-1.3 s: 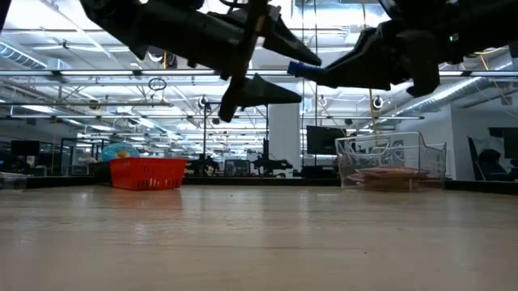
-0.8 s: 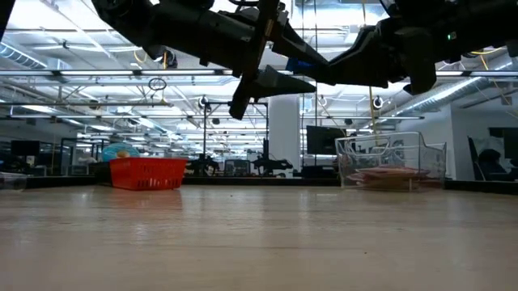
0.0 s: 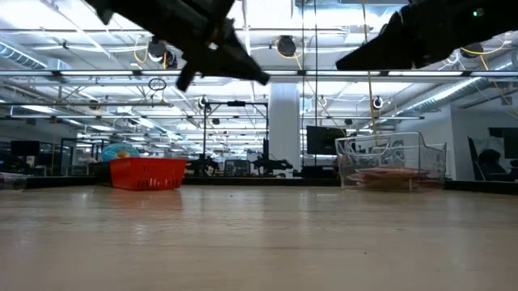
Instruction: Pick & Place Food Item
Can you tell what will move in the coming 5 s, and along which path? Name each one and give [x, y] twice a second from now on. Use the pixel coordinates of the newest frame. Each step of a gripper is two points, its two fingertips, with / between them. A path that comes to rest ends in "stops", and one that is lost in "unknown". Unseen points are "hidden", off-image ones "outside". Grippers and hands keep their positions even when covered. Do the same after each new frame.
small blue cylindrical item: [250, 71] [173, 124] [151, 148] [151, 176] [151, 183] stops
robot's left gripper: [257, 76]/[261, 72] [171, 123]/[174, 121] [150, 148]/[155, 146] [146, 156]/[163, 148] [159, 96]/[159, 77] [131, 79]/[109, 56] [129, 64]/[106, 43] [129, 68]/[108, 48] [124, 67]/[105, 50] [123, 65]/[104, 49] [123, 62]/[104, 48]
robot's right gripper: [340, 70]/[341, 69] [341, 73]/[342, 72] [337, 74]/[338, 74] [337, 76]/[338, 76] [351, 62]/[354, 60] [374, 60]/[368, 66] [374, 71]/[369, 79] [386, 90]/[386, 95] [397, 84]/[395, 90] [398, 90]/[396, 95] [398, 92]/[395, 98]

